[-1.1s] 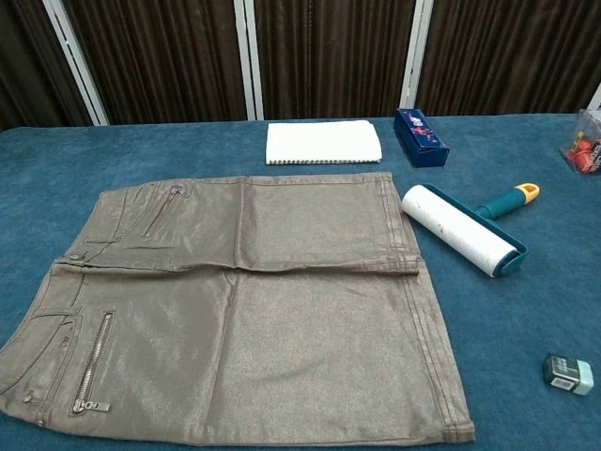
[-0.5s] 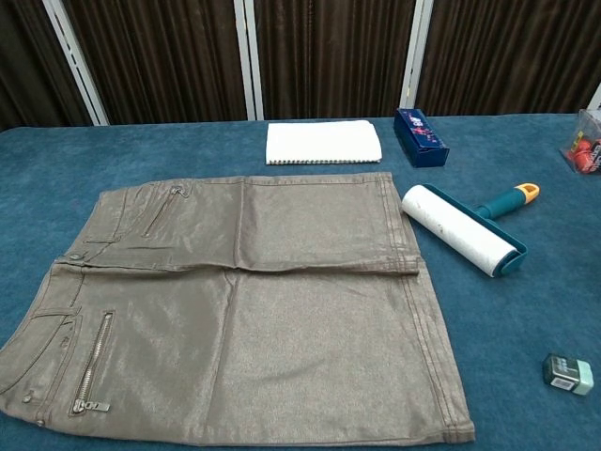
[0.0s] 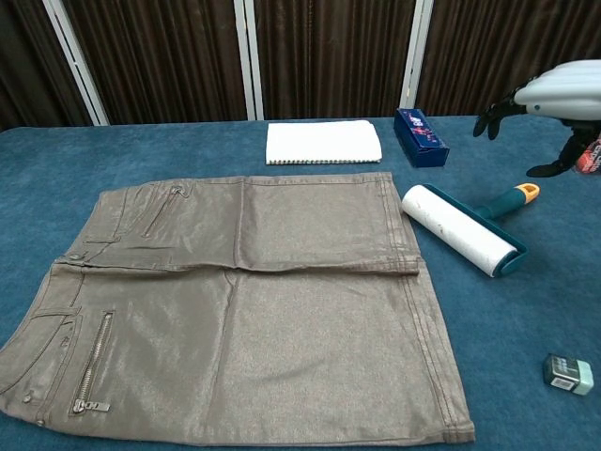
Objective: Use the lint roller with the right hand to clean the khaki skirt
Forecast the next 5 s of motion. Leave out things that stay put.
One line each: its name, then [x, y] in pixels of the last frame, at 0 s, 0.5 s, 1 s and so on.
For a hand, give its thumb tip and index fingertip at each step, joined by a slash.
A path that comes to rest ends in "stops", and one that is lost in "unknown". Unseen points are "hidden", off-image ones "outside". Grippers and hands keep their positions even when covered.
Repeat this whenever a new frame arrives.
teal lint roller: [470, 225] [469, 226] [472, 225] [475, 215] [463, 194] [419, 199] [368, 244] [354, 272] [376, 236] [388, 220] [367, 277]
right robot hand: [528, 173]/[492, 138] [505, 210]/[471, 183] [498, 217]/[466, 197] [499, 208]/[477, 195] [488, 183]/[469, 172] [441, 172]/[416, 163] [382, 206]/[353, 201] [362, 241]/[333, 238] [387, 212]/[361, 207] [401, 195]/[374, 188] [376, 254]/[347, 249]

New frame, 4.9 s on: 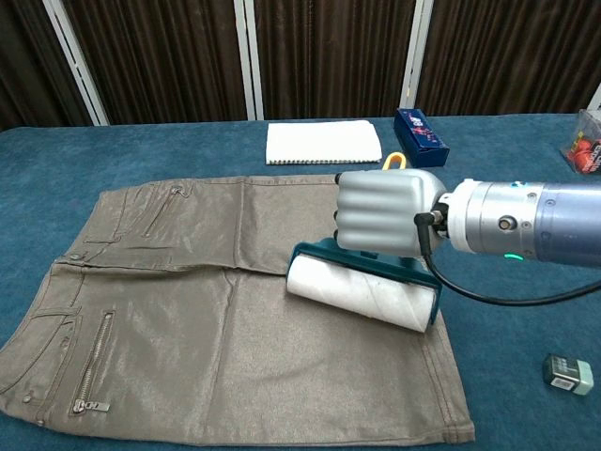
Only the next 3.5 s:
teal lint roller: [367, 268] [365, 301] [370, 292] [399, 199] [446, 172] [483, 180] [490, 189] [494, 195]
right robot hand: [377, 244]/[349, 240] [371, 279]/[341, 275] [376, 272]/[346, 268] [413, 183]/[385, 177] [461, 157]/[437, 148] [509, 159]/[474, 141] [541, 121]/[499, 98] [562, 68]/[535, 57]

